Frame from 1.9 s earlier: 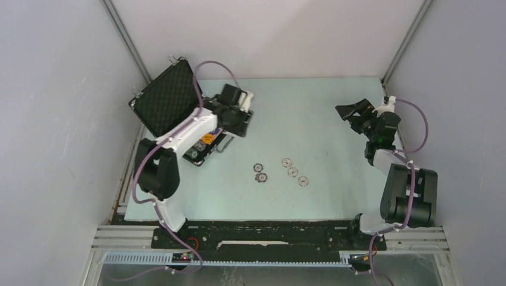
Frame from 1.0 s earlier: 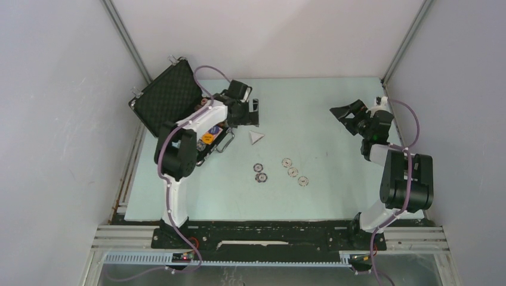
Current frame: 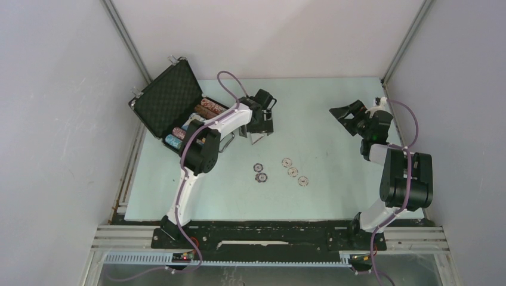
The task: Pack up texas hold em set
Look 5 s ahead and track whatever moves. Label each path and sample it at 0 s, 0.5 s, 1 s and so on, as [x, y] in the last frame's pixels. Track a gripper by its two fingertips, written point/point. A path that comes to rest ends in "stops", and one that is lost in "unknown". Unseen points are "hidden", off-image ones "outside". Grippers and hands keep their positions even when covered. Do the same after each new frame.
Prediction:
clear triangular button: [255, 137] [255, 137] [255, 138] [254, 138] [249, 136] [216, 128] [195, 126] stops
robot's left gripper: [248, 136]/[267, 134] [247, 137]/[265, 135] [250, 137]/[265, 136] [251, 136]/[264, 136] [246, 135]/[259, 136] [207, 127]/[220, 125] [192, 128]/[203, 122] stops

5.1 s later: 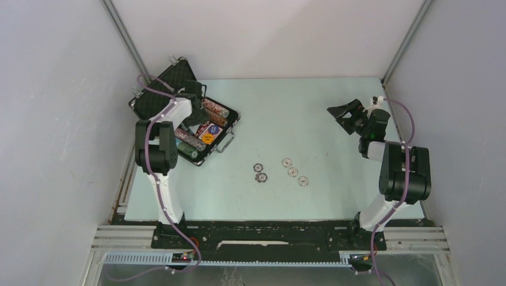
robot's left gripper: [189, 130]/[202, 124] [186, 126]/[198, 121] [186, 127]/[201, 121] [185, 125]/[199, 118] [183, 123]/[200, 115] [198, 122]/[215, 114] [201, 122]/[218, 114] [202, 124]/[219, 116] [197, 123]/[214, 116] [196, 121]/[214, 113] [188, 99]/[212, 95]
robot's right gripper: [329, 108]/[337, 118] [329, 108]/[337, 118] [329, 109]/[336, 118] [328, 109]/[336, 118] [328, 109]/[336, 118] [328, 109]/[336, 118] [328, 109]/[335, 119] [328, 109]/[335, 119] [328, 109]/[335, 119] [327, 109]/[335, 119] [316, 109]/[327, 118]

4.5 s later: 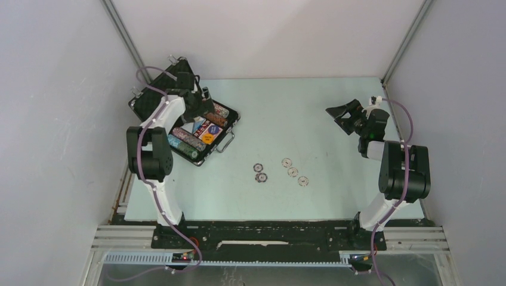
robot's left gripper: [196, 120]/[214, 113] [186, 100]/[211, 95] [203, 106]/[226, 103] [206, 103]/[227, 102] [209, 102]/[229, 101] stops
robot's right gripper: [327, 109]/[335, 119] [315, 109]/[326, 118] [286, 126]/[302, 134] [286, 155]/[306, 157] [279, 158]/[297, 156] [280, 165]/[294, 162] [284, 164]/[293, 162] [284, 161]/[292, 159] [290, 169]/[298, 168] stops

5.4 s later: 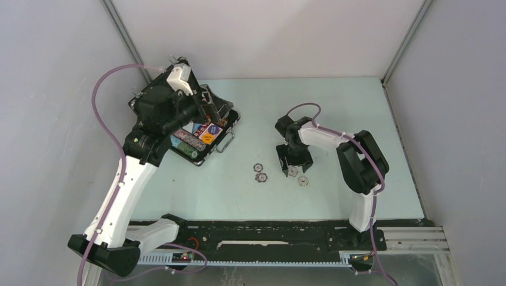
red and white poker chip: [303, 181] [303, 181] [303, 181] [304, 180] [296, 166] [294, 167] stops
robot's right gripper: [287, 175]/[303, 171] [295, 181]/[310, 179] [295, 181]/[310, 179] [300, 181]/[308, 180] [292, 168]/[300, 167] [290, 169]/[299, 168] [285, 169]/[299, 167] [262, 164]/[279, 160] [250, 169]/[267, 164] [253, 170]/[265, 166] [257, 165]/[260, 164]

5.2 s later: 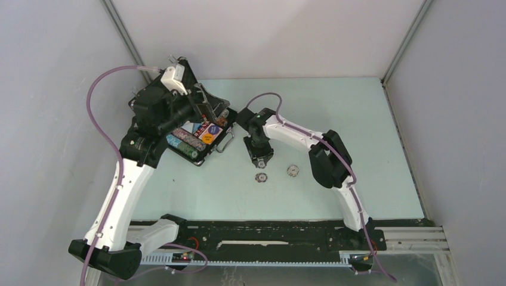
black and white poker chip: [261, 164] [262, 164] [262, 164] [262, 164] [263, 167] [263, 174] [261, 176] stops
robot's right gripper: [258, 165]/[266, 162] [255, 167]/[270, 162] [256, 166]/[269, 162] [259, 165]/[268, 162] [262, 167]/[270, 164] [258, 178]/[267, 175] [255, 179]/[270, 174] [255, 178]/[271, 175] [253, 178]/[265, 175] stops

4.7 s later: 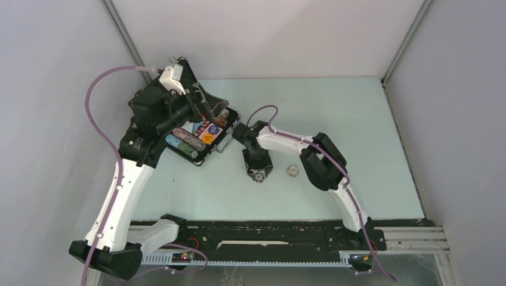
black and white poker chip: [259, 177] [259, 177] [262, 175] [268, 169] [275, 161] [276, 152] [270, 149] [265, 148] [264, 148] [263, 148] [250, 152]
robot's left gripper: [208, 102]/[227, 101] [208, 102]/[226, 101] [208, 102]/[226, 101] [211, 105]/[229, 103] [228, 147]/[241, 143] [243, 157]/[254, 155] [256, 160]/[264, 157] [265, 153]/[268, 151] [264, 151]/[264, 151] [263, 150]/[263, 150] [251, 156]/[251, 156]
robot's right gripper: [254, 179]/[266, 176] [256, 179]/[265, 177] [259, 174]/[268, 173] [265, 173]/[274, 172] [275, 157]/[284, 158] [273, 154]/[282, 156] [265, 150]/[274, 153] [261, 148]/[270, 152] [260, 147]/[269, 150] [258, 144]/[276, 151] [263, 130]/[283, 132]

